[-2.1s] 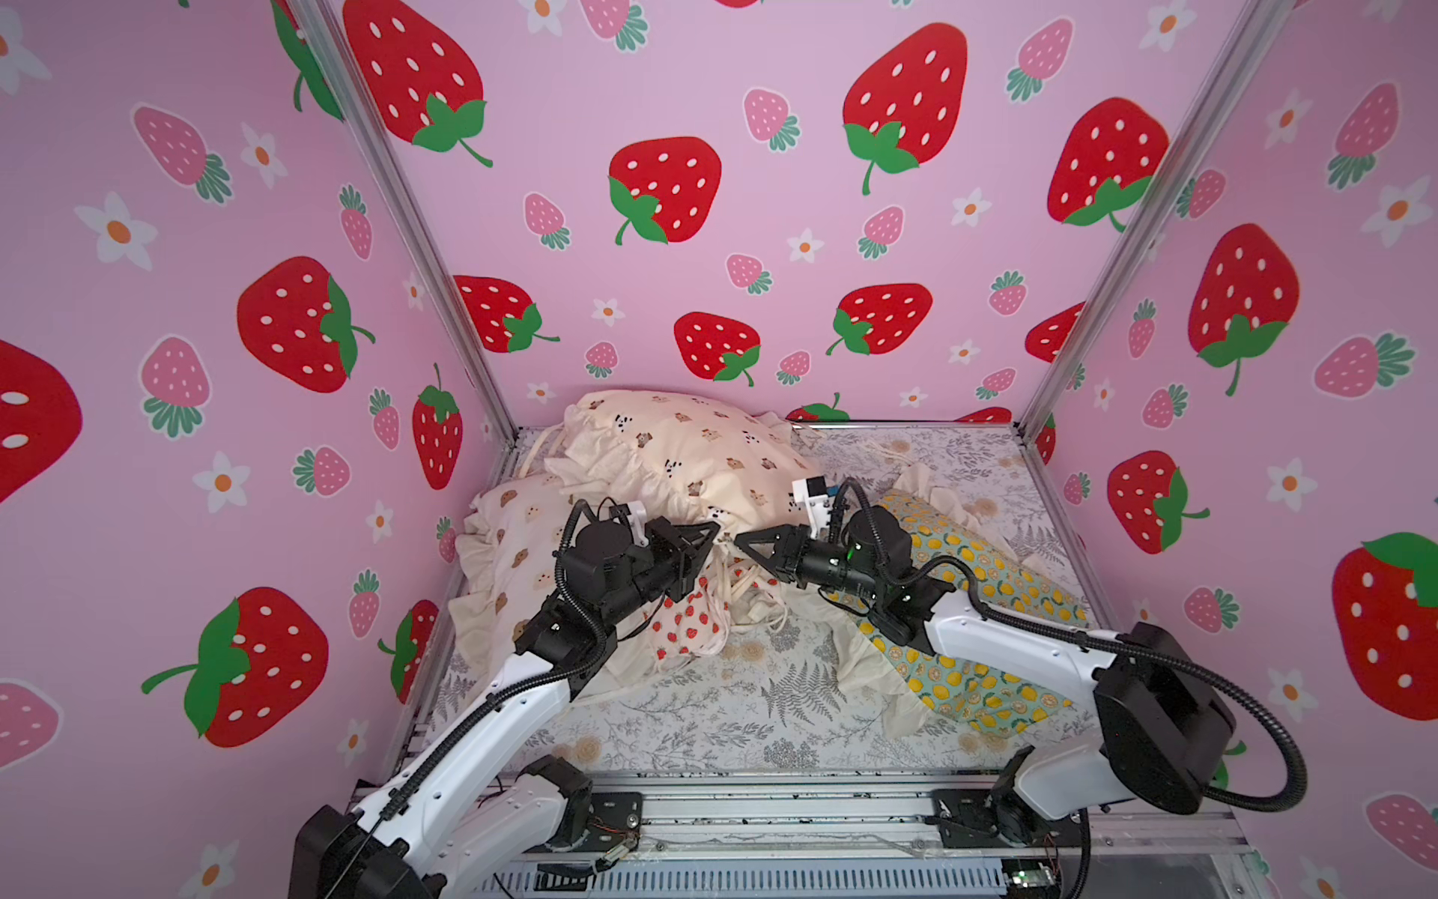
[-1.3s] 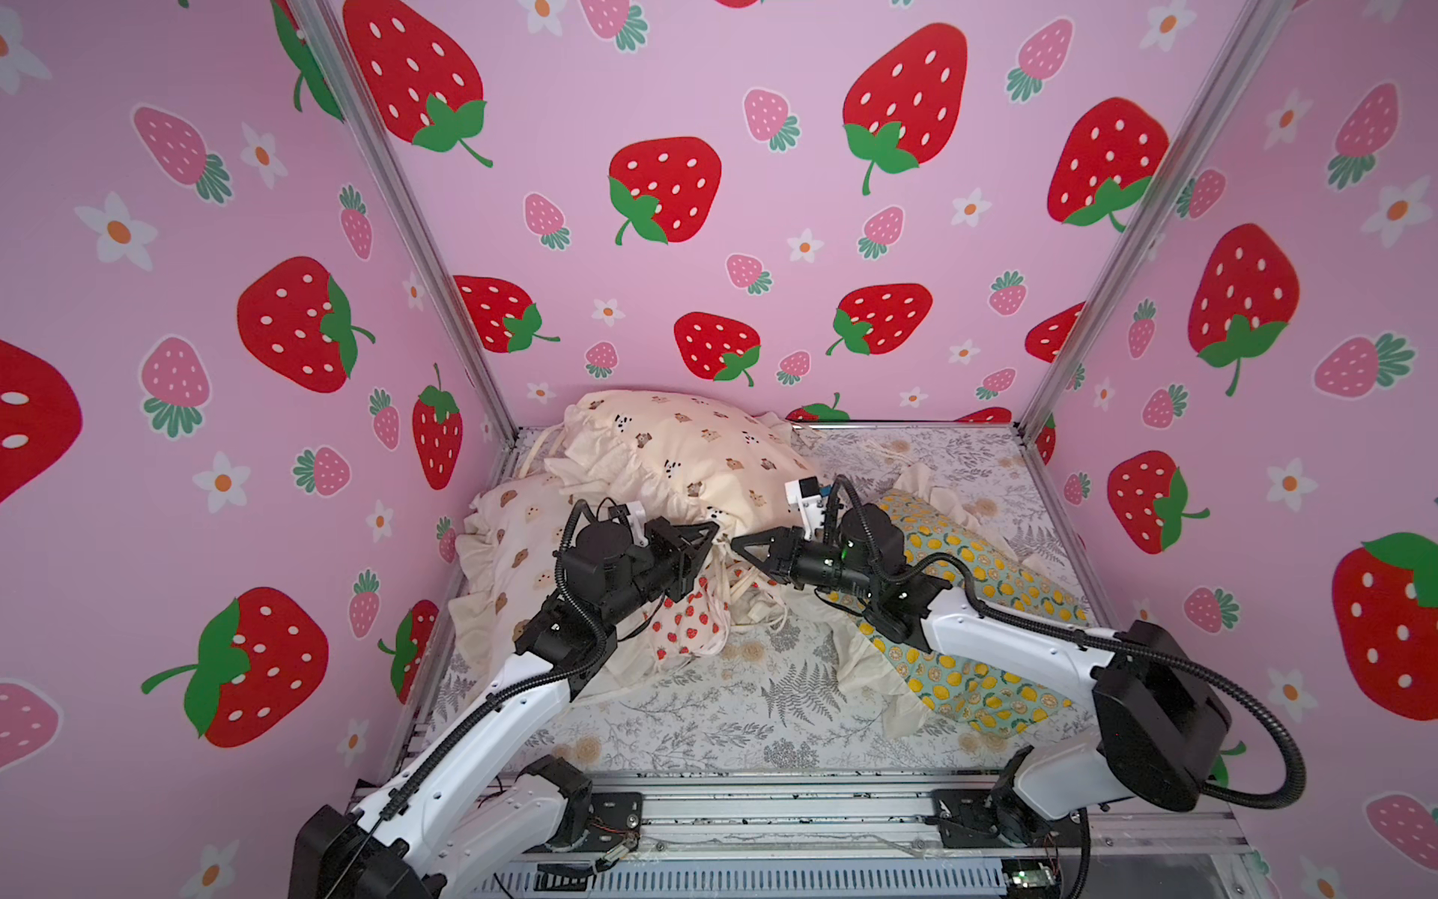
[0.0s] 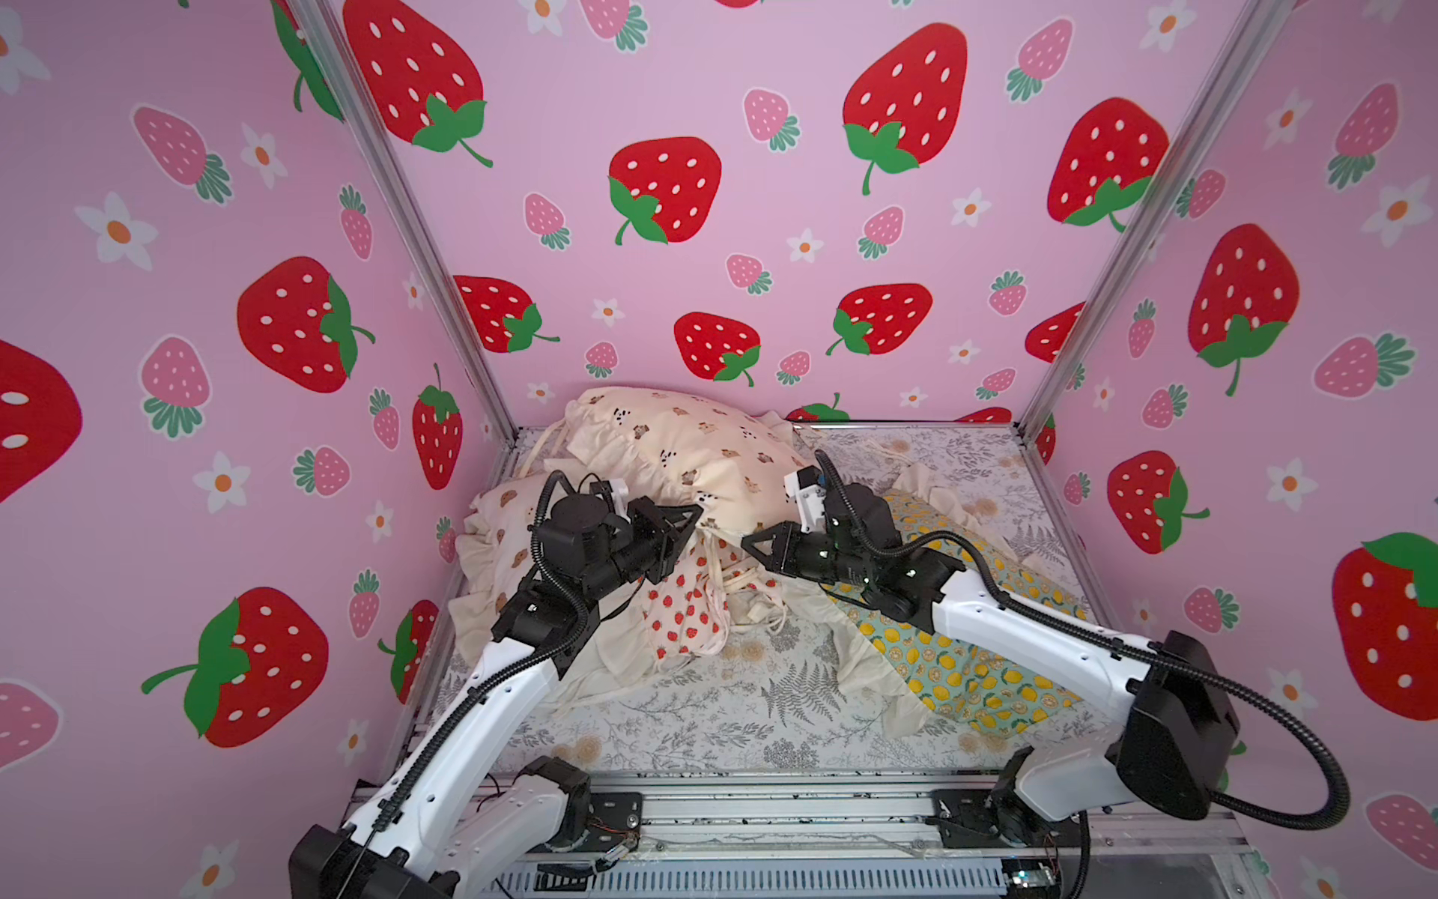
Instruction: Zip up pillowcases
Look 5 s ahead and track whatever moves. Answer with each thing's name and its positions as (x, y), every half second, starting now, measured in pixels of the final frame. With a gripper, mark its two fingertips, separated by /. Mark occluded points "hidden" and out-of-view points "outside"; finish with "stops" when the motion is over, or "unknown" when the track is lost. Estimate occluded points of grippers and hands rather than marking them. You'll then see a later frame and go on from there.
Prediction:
cream panda-print pillow: (681, 465) (685, 454) (690, 455) (692, 456) (690, 454) (681, 452) (681, 448) (698, 441) (864, 470) (951, 500) (926, 512)
robot's left gripper: (698, 509)/(699, 506) (639, 445)/(640, 443) (583, 436)/(583, 433) (575, 443)/(575, 441) (597, 451)/(597, 449) (617, 452)/(617, 449) (624, 455)/(624, 453) (675, 466)/(676, 464) (826, 473)/(828, 471) (797, 525)/(825, 508) (728, 548)/(766, 535)
robot's right gripper: (744, 542)/(745, 543) (741, 505)/(742, 505) (790, 506)/(791, 506) (826, 514)/(827, 514) (782, 531)/(813, 520) (708, 536)/(754, 494) (709, 504)/(739, 478) (759, 450)/(761, 448) (933, 425)/(937, 424) (931, 510)/(967, 503) (891, 584)/(949, 569)

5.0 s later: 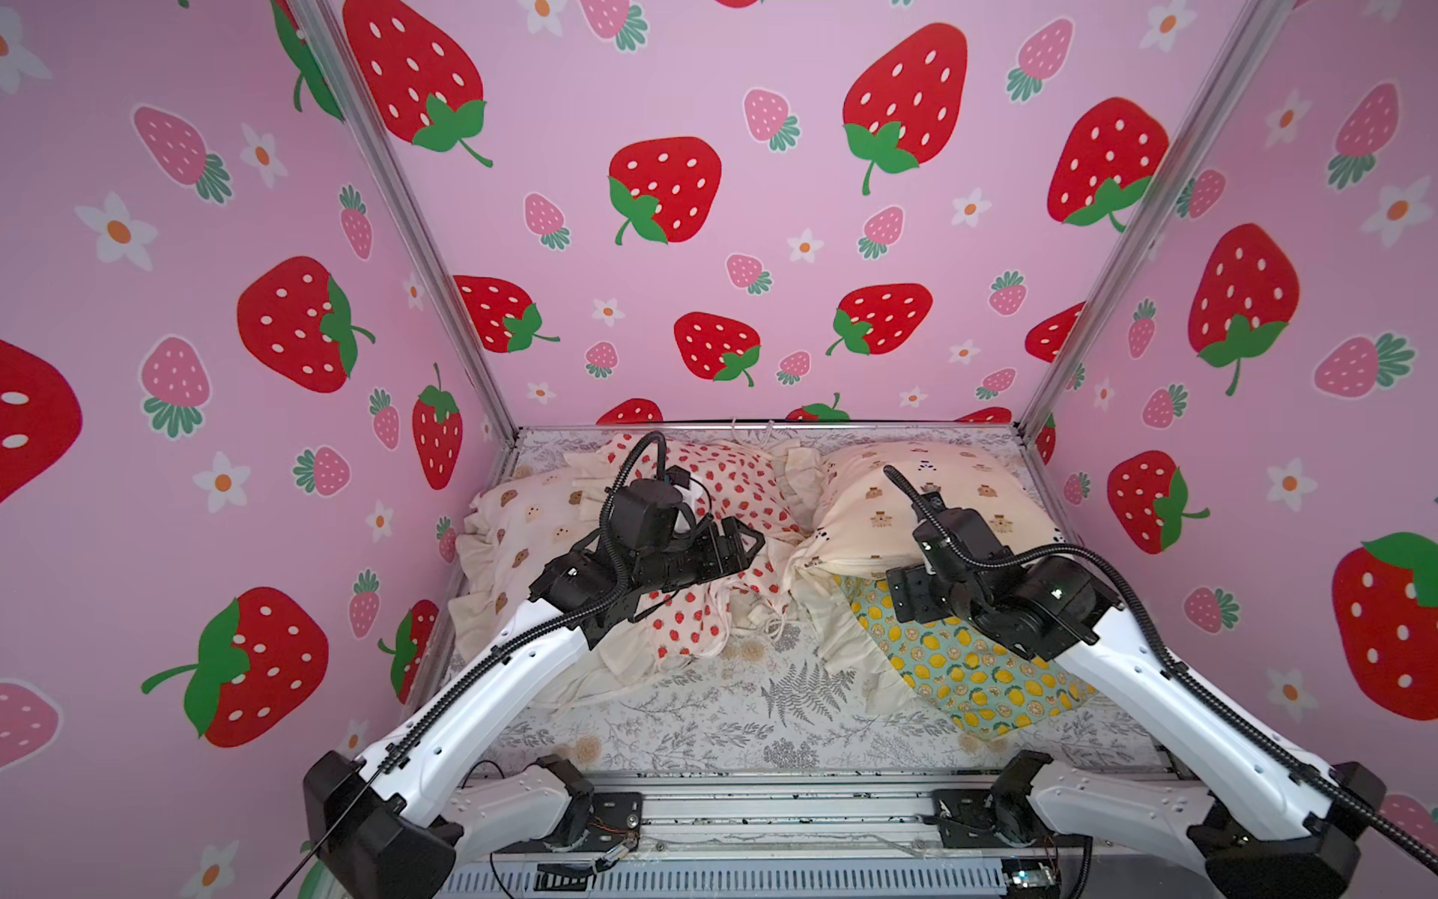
cream panda-print pillow: (926, 512) (935, 519) (944, 519) (966, 486) (966, 476) stops
yellow lemon-print pillow: (964, 620) (971, 618) (975, 614) (995, 589) stops
robot's left gripper: (728, 548)/(766, 535) (704, 568)/(744, 558) (702, 576)/(743, 568) (692, 575)/(735, 566) (647, 617)/(691, 603) (653, 649)/(683, 631) (669, 641)/(687, 627) (678, 632)/(680, 631) (669, 594)/(670, 594) (662, 571)/(662, 571) (666, 573)/(667, 573)
robot's right gripper: (891, 584)/(949, 569) (846, 620)/(890, 612) (864, 607)/(899, 606) (890, 534)/(926, 536) (833, 578)/(882, 572) (773, 621)/(812, 613) (769, 607)/(797, 601) (780, 602)/(795, 599) (817, 578)/(824, 576) (844, 594)/(857, 590) (816, 604)/(851, 590)

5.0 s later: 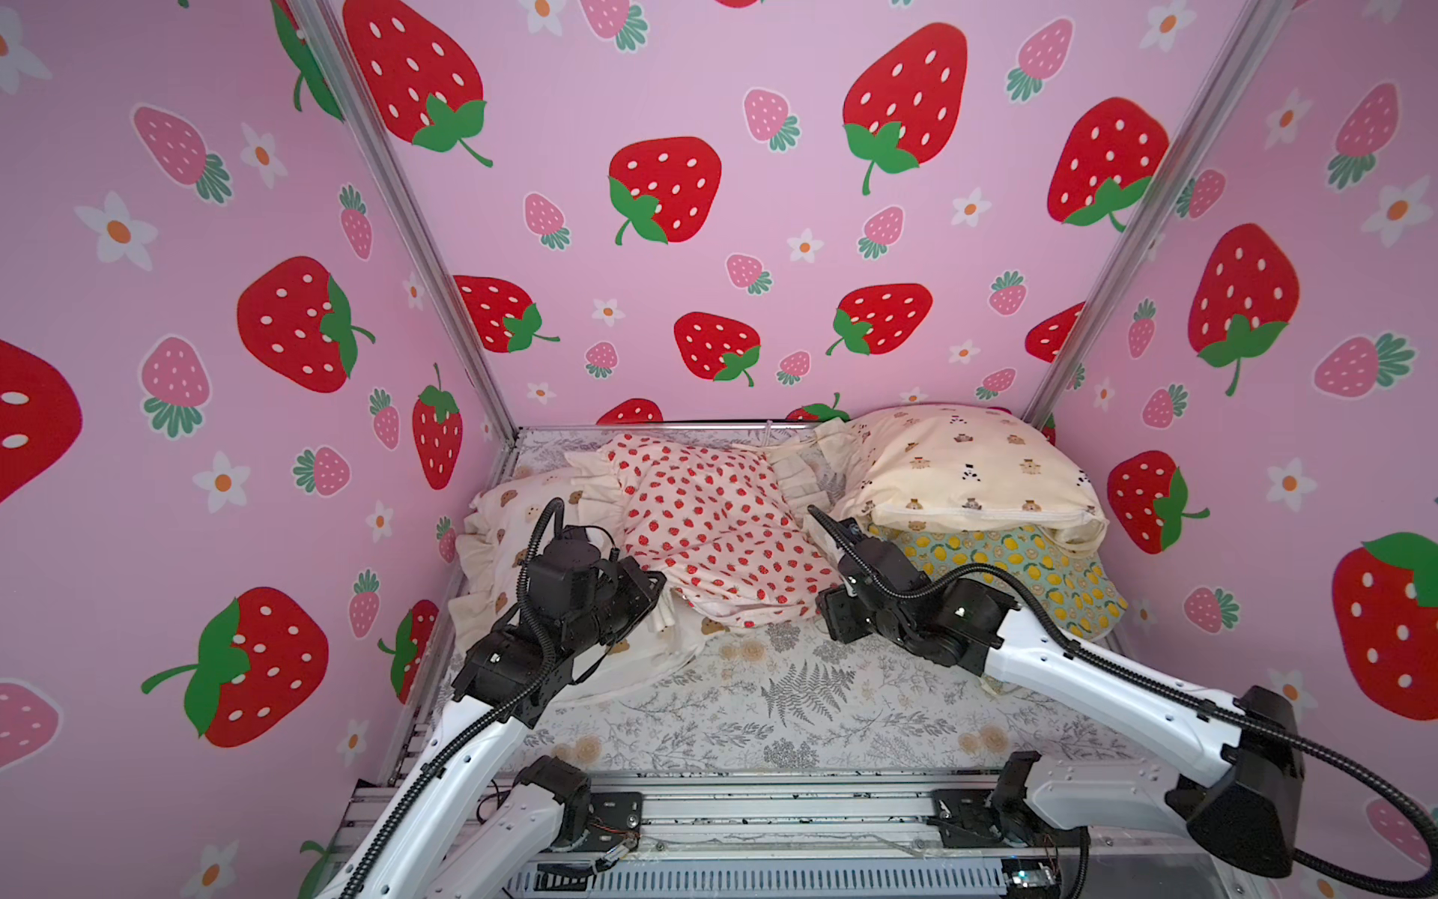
robot's left gripper: (666, 573)/(667, 573) (670, 585)/(670, 584) (673, 594)/(673, 593) (676, 598)/(676, 597) (677, 597)/(677, 596) (677, 596)/(677, 596) (678, 598)/(678, 597) (677, 598)/(678, 597) (672, 596)/(673, 595) (650, 574)/(650, 573) (614, 555)/(614, 554)
robot's right gripper: (816, 604)/(850, 590) (719, 639)/(738, 629) (682, 640)/(696, 632) (684, 629)/(699, 623) (687, 624)/(698, 619) (691, 626)/(699, 623) (692, 624)/(698, 621) (696, 622)/(698, 621) (700, 626)/(701, 626) (710, 626)/(711, 626) (768, 627)/(769, 627)

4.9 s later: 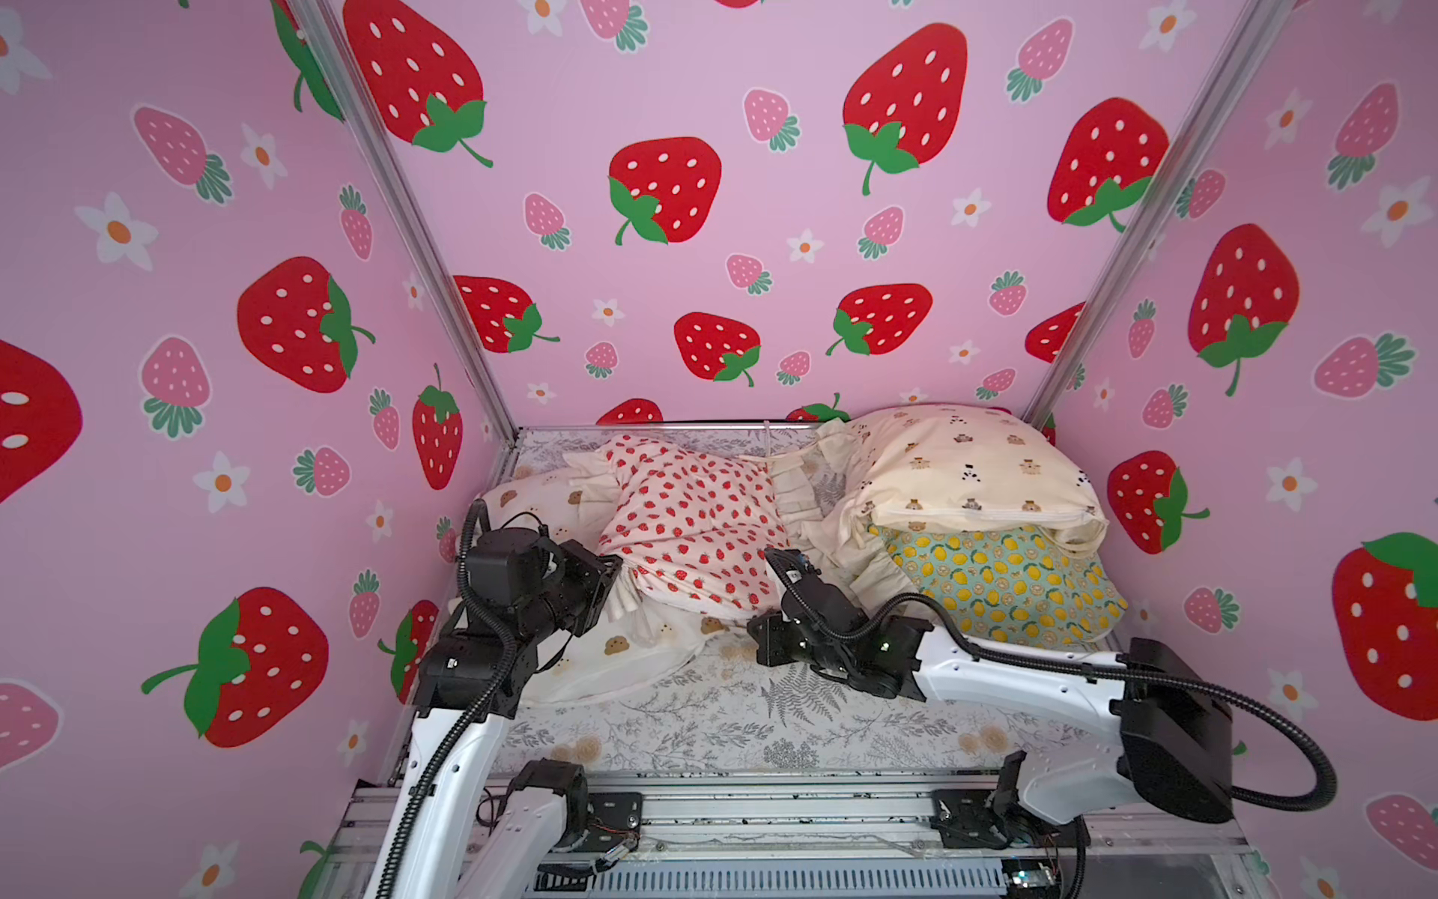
red strawberry-print pillow: (701, 526) (703, 528) (699, 530) (699, 523) (698, 516) (718, 505) (772, 486) (833, 532) (853, 551) (848, 524) (870, 461)
robot's left gripper: (620, 557)/(621, 556) (611, 553)/(611, 552) (616, 552)/(617, 551) (622, 549)/(622, 548) (624, 547)/(624, 547) (625, 541)/(626, 540) (714, 459)/(719, 453) (800, 443)/(825, 428) (797, 527)/(823, 523) (823, 604)/(845, 605) (850, 521)/(870, 521)
robot's right gripper: (750, 627)/(751, 627) (802, 625)/(803, 625) (753, 616)/(783, 600) (690, 620)/(737, 578) (698, 589)/(726, 569) (706, 553)/(707, 552) (803, 425)/(804, 425) (959, 431)/(961, 432) (918, 460)/(920, 461) (850, 428)/(851, 428) (906, 355)/(907, 355)

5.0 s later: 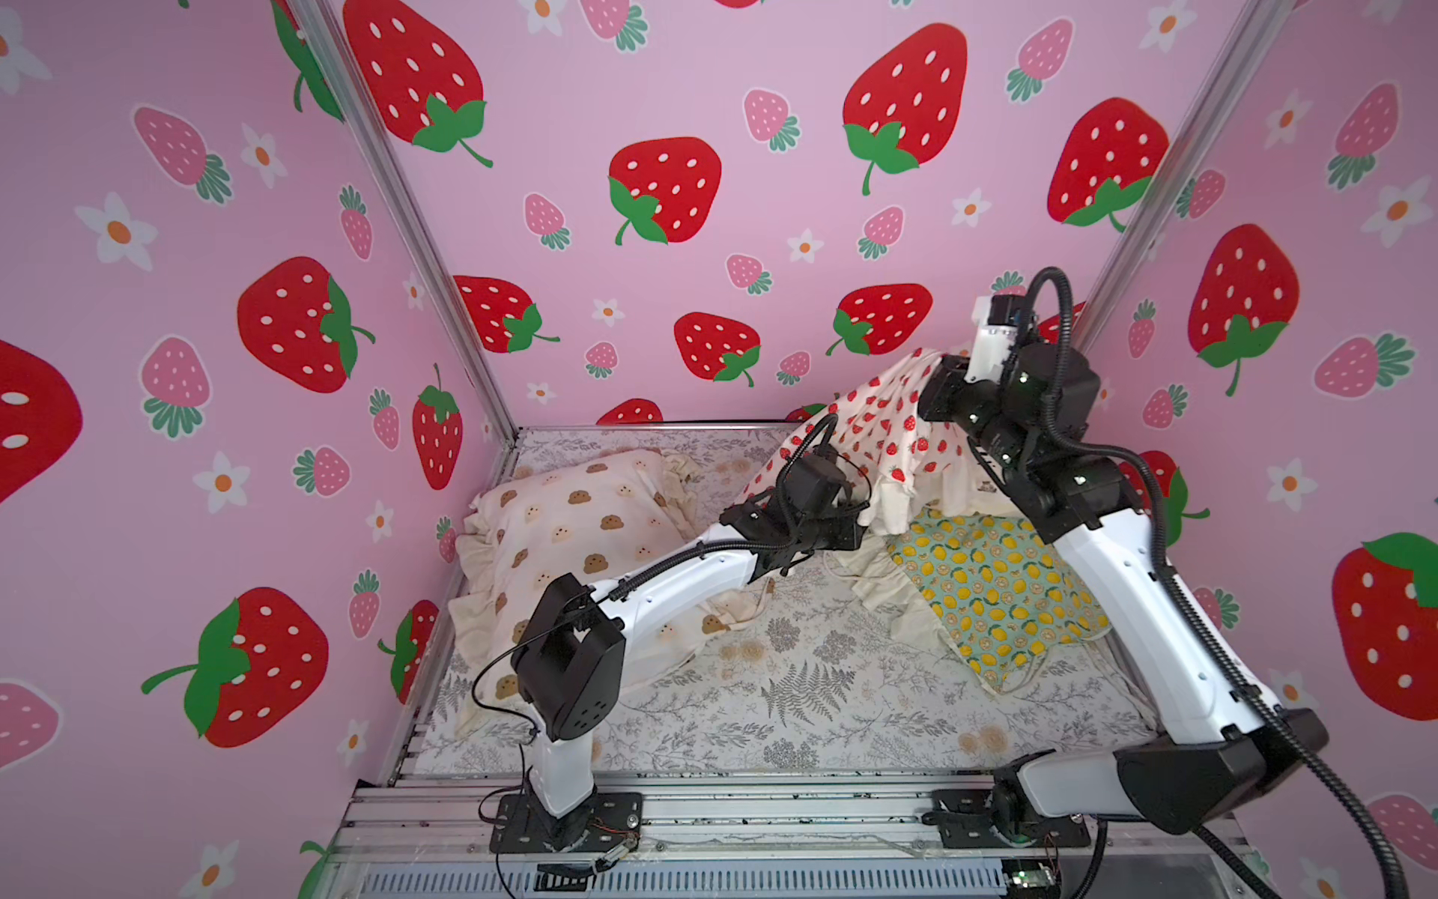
red strawberry-print pillow: (872, 456) (820, 515) (814, 524) (807, 532) (806, 535) (807, 535) (807, 535) (807, 539) (810, 552) (815, 564) (816, 566)
white pillow with brown bear print: (591, 566) (591, 566) (591, 566) (591, 566) (591, 566) (591, 566) (591, 566) (584, 557) (638, 517) (668, 521) (672, 524)
robot's left gripper: (853, 514)/(872, 514) (798, 543)/(820, 539) (727, 558)/(756, 552) (568, 597)/(605, 569) (527, 645)/(554, 603) (538, 650)/(563, 609) (541, 651)/(565, 611) (551, 651)/(573, 613) (623, 588)/(642, 560) (610, 607)/(634, 578) (602, 640)/(618, 609)
robot's right gripper: (919, 354)/(921, 355) (891, 473)/(894, 474) (880, 484)/(926, 484) (828, 524)/(886, 511) (702, 618)/(739, 598) (688, 615)/(719, 599) (690, 623)/(705, 615) (691, 585)/(693, 584) (717, 469)/(718, 468) (790, 524)/(791, 523) (790, 526)/(791, 526)

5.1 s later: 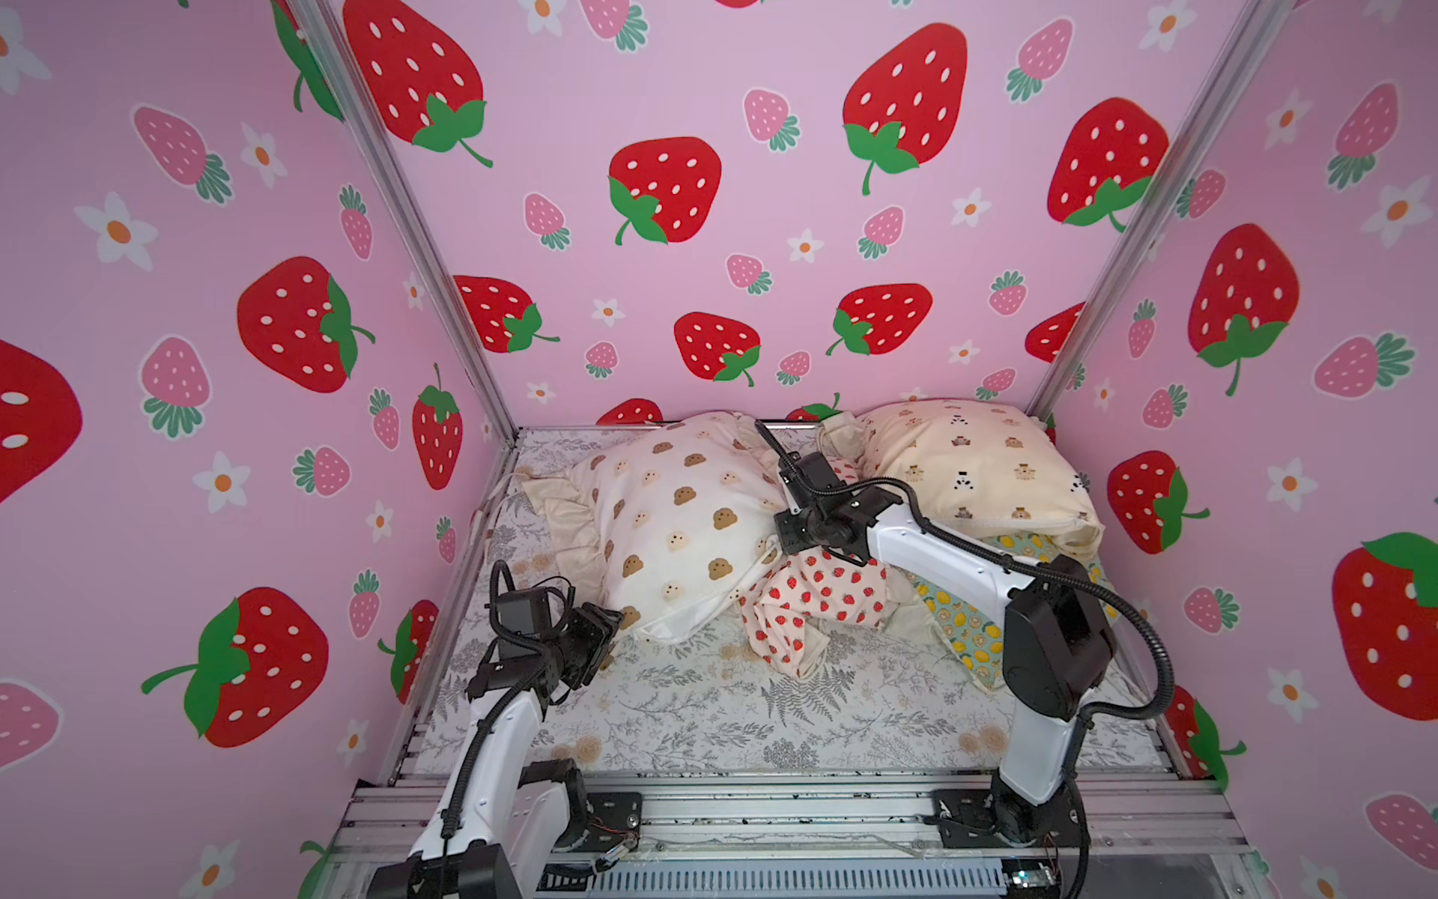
robot's left gripper: (608, 640)/(622, 611) (619, 609)/(623, 598) (623, 599)/(624, 597) (628, 590)/(629, 588) (641, 600)/(642, 598) stops
robot's right gripper: (790, 526)/(791, 526) (790, 528)/(792, 527) (780, 535)/(807, 527) (718, 574)/(749, 557) (663, 630)/(683, 616) (655, 646)/(671, 636) (643, 637)/(657, 628) (648, 634)/(659, 626) (650, 627)/(656, 624) (657, 629)/(658, 628) (665, 624)/(666, 623)

